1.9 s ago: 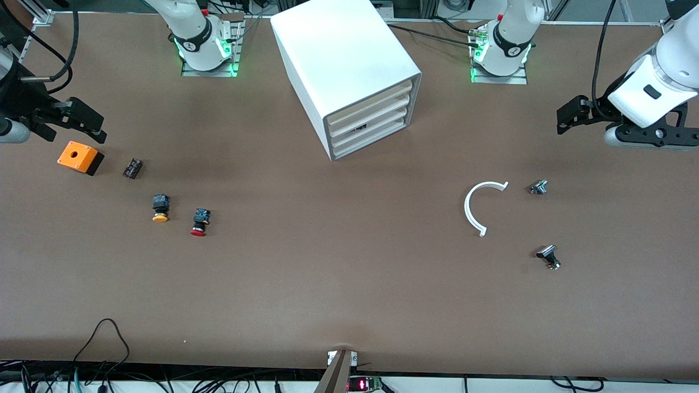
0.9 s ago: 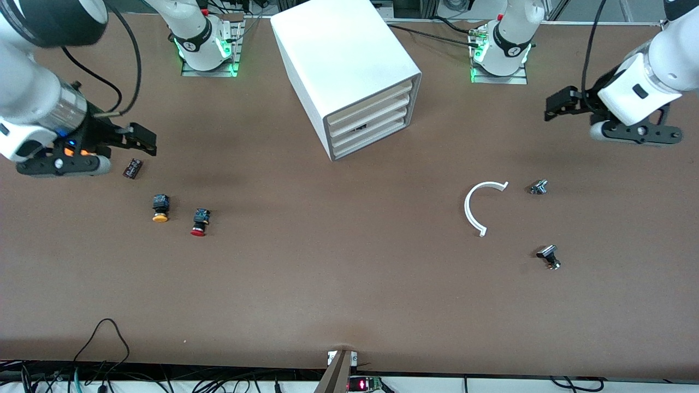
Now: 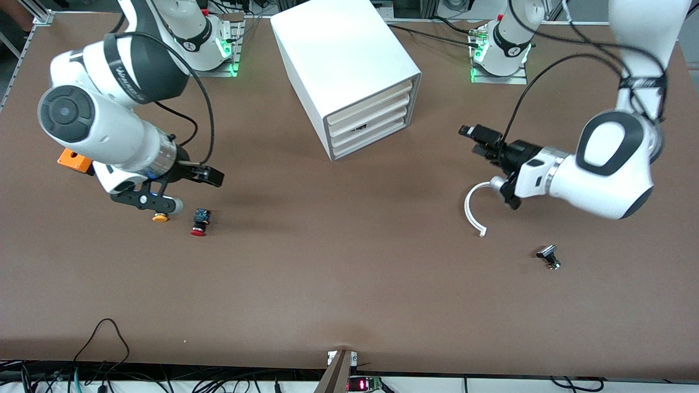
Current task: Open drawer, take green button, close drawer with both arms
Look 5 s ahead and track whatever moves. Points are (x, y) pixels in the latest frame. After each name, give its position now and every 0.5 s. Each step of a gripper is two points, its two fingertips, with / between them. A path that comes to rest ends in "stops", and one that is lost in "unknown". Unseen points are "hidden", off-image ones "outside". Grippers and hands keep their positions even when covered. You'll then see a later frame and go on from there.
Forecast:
white drawer: (351, 102) (351, 102) (351, 102) (351, 102) (351, 102) (351, 102) (352, 105) (362, 126) (367, 135) (372, 145) (374, 147)
green push button: (359, 128) (359, 128) (359, 128) hidden hidden hidden (358, 132) (369, 157) (371, 168) (374, 179) (375, 184)
robot's left gripper: (461, 130)/(473, 147) (427, 139)/(429, 156) (401, 130)/(402, 147) (387, 119)/(387, 132) (381, 117)/(382, 127) (378, 119)/(378, 122) (381, 128)/(382, 131) (392, 156)/(392, 159) (403, 179)/(404, 181) (406, 180)/(408, 190) (428, 179)/(435, 196)
robot's right gripper: (182, 175)/(217, 183) (228, 175)/(259, 190) (258, 176)/(286, 195) (283, 179)/(307, 202) (299, 183)/(322, 208) (308, 185)/(329, 211) (323, 185)/(342, 213) (344, 180)/(362, 207) (367, 164)/(384, 189) (371, 163)/(389, 186) (373, 168)/(389, 191)

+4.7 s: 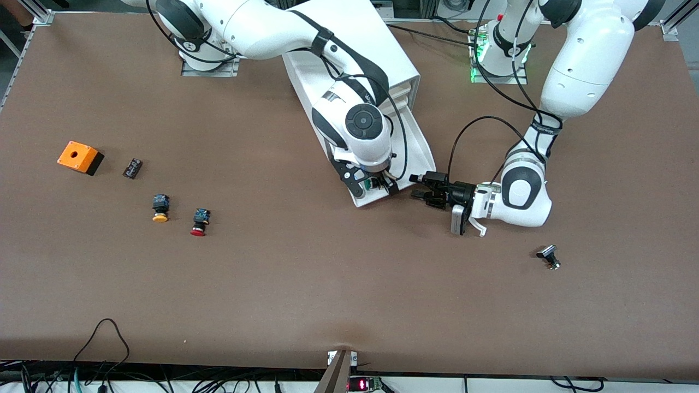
white drawer: (374, 147) (374, 147) (374, 147) (374, 147) (374, 147) (374, 147) (374, 147) (373, 146) (367, 135) (358, 117) (352, 106)
green push button: (375, 182) (375, 184) (375, 184) (367, 185) (320, 198) (272, 212) (243, 220) (239, 216) stops
robot's left gripper: (409, 179)/(411, 192) (439, 180)/(450, 196) (482, 188)/(509, 201) (491, 198)/(526, 203) (499, 204)/(535, 208) (460, 226)/(492, 218) (413, 220)/(440, 208) (387, 204)/(412, 192) (376, 190)/(401, 180) (365, 171)/(392, 162) (357, 160)/(384, 152)
robot's right gripper: (372, 165)/(389, 189) (373, 169)/(388, 191) (378, 176)/(386, 187) (385, 176)/(392, 187) (347, 179)/(360, 188) (279, 197)/(294, 200) (240, 210)/(255, 210) (235, 217)/(248, 214) (233, 213)/(245, 210) (220, 218)/(245, 214) (175, 221)/(208, 218)

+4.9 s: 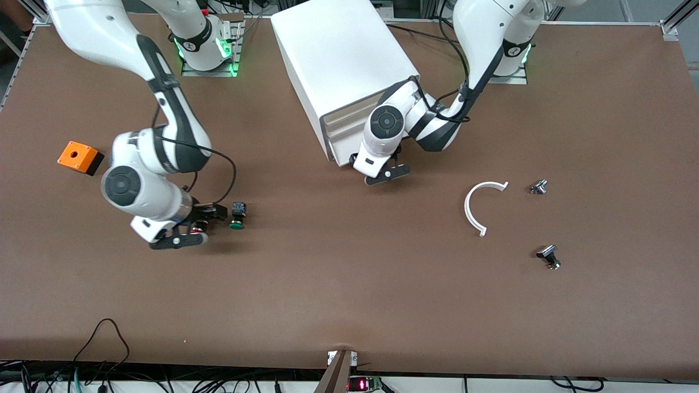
robot's left gripper: (359, 163)/(385, 155) (354, 152)/(380, 143) (352, 145)/(378, 136) (352, 146)/(378, 136) (392, 188)/(423, 183) (468, 189)/(506, 192) (536, 146)/(581, 153) (563, 138)/(608, 141) (557, 134)/(602, 137) stops
robot's right gripper: (188, 221)/(219, 218) (147, 214)/(184, 210) (107, 182)/(149, 180) (73, 161)/(117, 165) (55, 137)/(100, 143) (54, 122)/(100, 128) (61, 118)/(104, 125) (62, 119)/(106, 125) (63, 121)/(107, 124) stops

